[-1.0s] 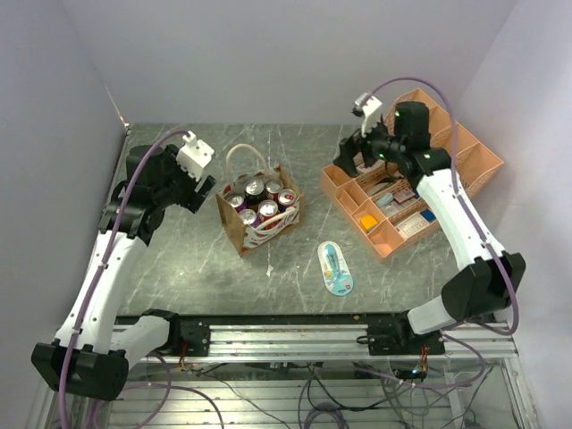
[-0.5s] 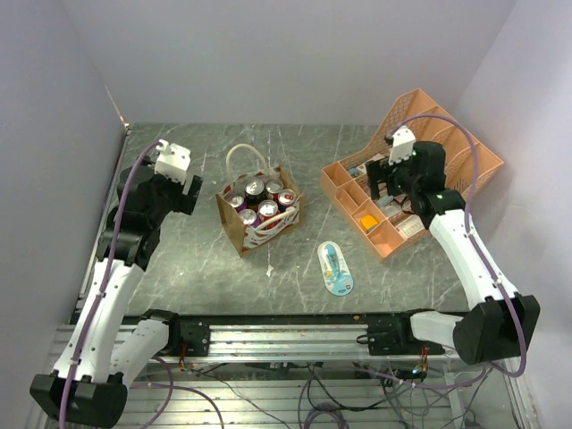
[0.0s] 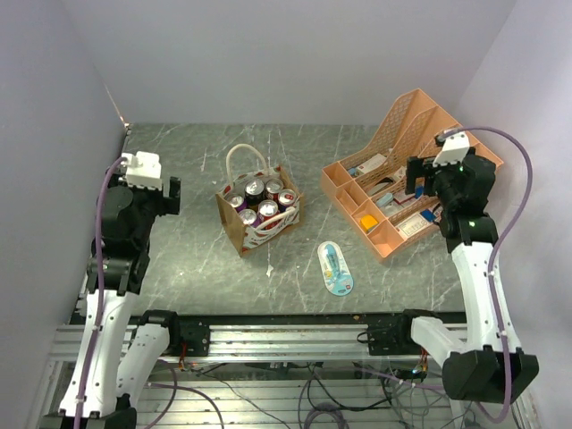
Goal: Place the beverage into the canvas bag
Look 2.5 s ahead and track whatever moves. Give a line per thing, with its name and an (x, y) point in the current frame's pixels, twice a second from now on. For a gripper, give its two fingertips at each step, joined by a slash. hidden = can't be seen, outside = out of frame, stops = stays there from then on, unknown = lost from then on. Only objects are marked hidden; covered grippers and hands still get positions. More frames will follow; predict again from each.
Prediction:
robot's left gripper: (133, 177)/(171, 182) (124, 182)/(165, 185) (130, 184)/(169, 190) stops
robot's right gripper: (408, 170)/(445, 165) (407, 183)/(445, 175) (407, 186)/(445, 177) (410, 186)/(448, 178) stops

